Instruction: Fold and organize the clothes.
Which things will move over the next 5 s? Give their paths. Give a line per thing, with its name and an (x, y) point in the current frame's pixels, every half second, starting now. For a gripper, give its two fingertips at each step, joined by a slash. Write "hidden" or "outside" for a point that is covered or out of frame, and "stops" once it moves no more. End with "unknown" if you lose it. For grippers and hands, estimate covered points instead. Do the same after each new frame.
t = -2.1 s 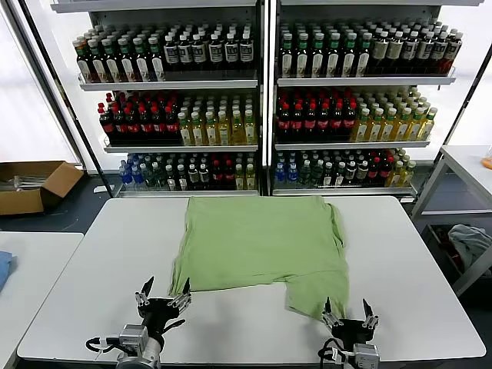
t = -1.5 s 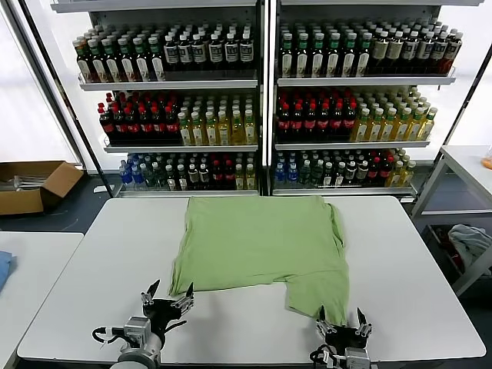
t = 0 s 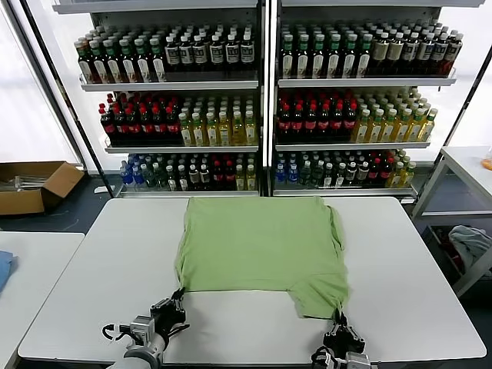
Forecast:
green polo shirt: (264, 248) (263, 245) (261, 233) stops
robot's left gripper: (183, 292)/(185, 292) (182, 272)/(183, 272) (179, 253)/(181, 253) (185, 240)/(186, 240) (188, 236)/(190, 236) (177, 235)/(190, 235) (169, 242)/(196, 242) (167, 244)/(195, 245) (164, 247)/(191, 248) (174, 252)/(185, 252) (179, 255)/(180, 256)
robot's right gripper: (340, 309)/(338, 309) (343, 278)/(340, 278) (338, 245)/(336, 245) (333, 226)/(331, 226) (325, 219)/(323, 219) (333, 216)/(316, 215) (354, 234)/(325, 231) (359, 247)/(330, 243) (355, 248)/(328, 244) (345, 253)/(334, 251) (340, 257)/(337, 257)

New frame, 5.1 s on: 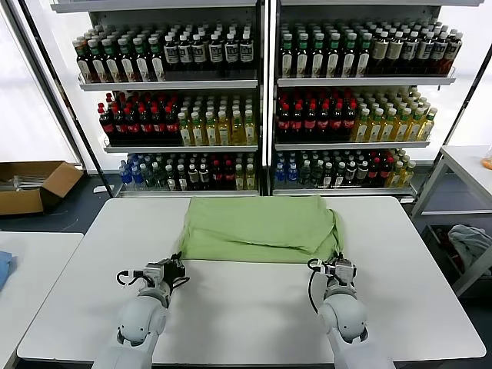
green polo shirt: (261, 230) (264, 249) (266, 268) (268, 283) stops
robot's left gripper: (179, 256)/(181, 256) (178, 263)/(179, 264) (162, 296)/(163, 296) (159, 332)/(167, 333) (142, 303)/(173, 306) (156, 248)/(189, 252) (170, 229)/(197, 235) (175, 229)/(201, 234) (177, 233)/(203, 237) (175, 236)/(200, 239) (185, 238)/(200, 240)
robot's right gripper: (339, 258)/(337, 258) (341, 271)/(339, 271) (359, 300)/(356, 299) (374, 324)/(360, 323) (407, 289)/(369, 284) (348, 215)/(317, 217) (318, 191)/(292, 194) (317, 196)/(293, 198) (318, 206)/(294, 206) (318, 213)/(294, 214) (315, 220)/(298, 220)

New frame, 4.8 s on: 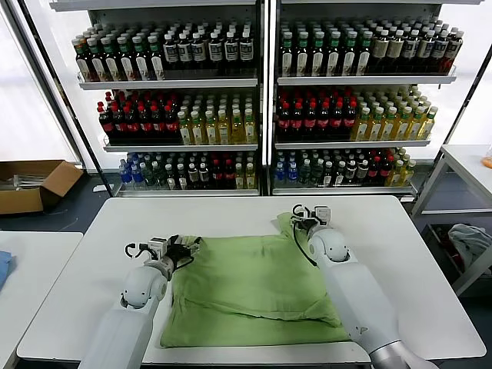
green polo shirt: (269, 287) (268, 286) (268, 286) (267, 285) (267, 285) (265, 295) (264, 302) (264, 305) stops
robot's left gripper: (179, 237)/(200, 239) (191, 239)/(198, 239) (193, 236)/(195, 236) (191, 227)/(192, 227) (189, 234)/(190, 234) (188, 251)/(190, 252) (182, 263)/(183, 264) (179, 269)/(180, 269) (179, 272)/(180, 273) (176, 277)/(180, 278) (163, 265)/(187, 271)
robot's right gripper: (317, 218)/(295, 218) (311, 221)/(302, 221) (306, 218)/(304, 218) (310, 203)/(308, 203) (316, 218)/(315, 218) (335, 248)/(333, 247) (344, 275)/(341, 275) (345, 285)/(343, 284) (350, 290)/(345, 290) (363, 287)/(339, 286) (374, 269)/(338, 266)

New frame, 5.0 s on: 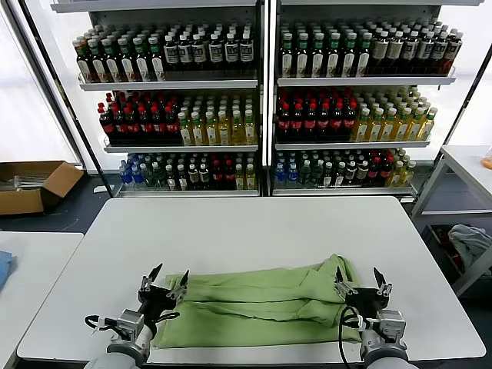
green polo shirt: (262, 307) (262, 307) (262, 307) (262, 307) (234, 304) (174, 298) (109, 291) (129, 292) (146, 292) (156, 291) (165, 291)
robot's left gripper: (161, 266)/(187, 272) (154, 279)/(185, 283) (157, 288)/(183, 290) (169, 297)/(177, 298) (167, 298)/(169, 298) (89, 278)/(91, 278) (13, 255)/(16, 255) (91, 261)/(93, 262) (159, 266)/(162, 266) (182, 267)/(184, 267) (211, 273)/(226, 275)
robot's right gripper: (374, 268)/(339, 266) (371, 262)/(336, 260) (369, 261)/(334, 258) (372, 262)/(337, 258) (375, 259)/(340, 256) (370, 257)/(336, 253) (373, 258)/(338, 254) (379, 261)/(343, 257) (383, 267)/(348, 261) (378, 272)/(342, 266) (371, 272)/(336, 267)

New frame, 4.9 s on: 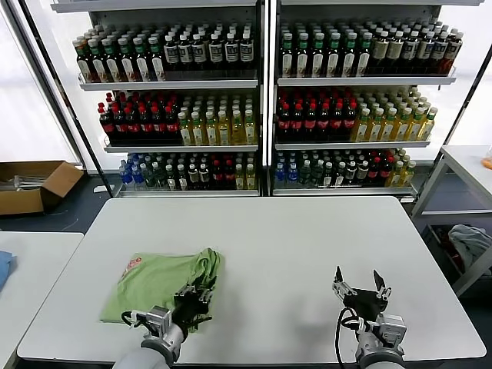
green polo shirt: (165, 291) (165, 291) (165, 291) (165, 291) (165, 291) (166, 291) (139, 286) (91, 279) (49, 271) (103, 272) (158, 273)
robot's left gripper: (205, 275)/(215, 277) (182, 253)/(209, 254) (120, 247)/(153, 249) (109, 266)/(140, 266) (112, 279)/(141, 276) (125, 282)/(140, 281) (128, 282)/(130, 282) (78, 270)/(80, 270) (12, 248)/(15, 248) (74, 244)/(76, 244) (179, 252)/(181, 252)
robot's right gripper: (372, 272)/(338, 267) (367, 270)/(332, 266) (362, 265)/(328, 262) (360, 266)/(326, 263) (360, 267)/(326, 264) (360, 267)/(326, 264) (361, 266)/(327, 263) (359, 262)/(325, 259) (356, 261)/(323, 258) (362, 267)/(329, 263) (367, 273)/(333, 269)

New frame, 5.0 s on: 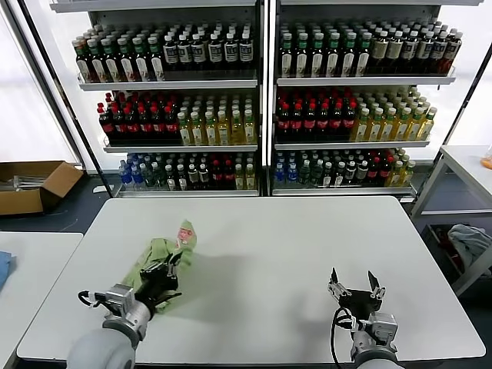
green polo shirt: (158, 273) (177, 281) (194, 288) (201, 291) (201, 291) (201, 291) (203, 290) (232, 279) (266, 266) (274, 264) (274, 264)
robot's left gripper: (179, 252)/(181, 252) (201, 251)/(208, 252) (189, 247)/(214, 249) (152, 245)/(185, 246) (142, 247)/(175, 246) (142, 250)/(175, 249) (143, 251)/(176, 249) (144, 251)/(177, 248) (149, 253)/(182, 251) (154, 256)/(186, 253) (155, 260)/(188, 258)
robot's right gripper: (367, 273)/(333, 269) (363, 275)/(328, 271) (342, 278)/(310, 274) (293, 273)/(265, 270) (270, 284)/(244, 282) (260, 285)/(238, 285) (248, 284)/(243, 284) (274, 267)/(272, 267) (313, 249)/(311, 249) (331, 247)/(311, 251) (321, 272)/(292, 272)

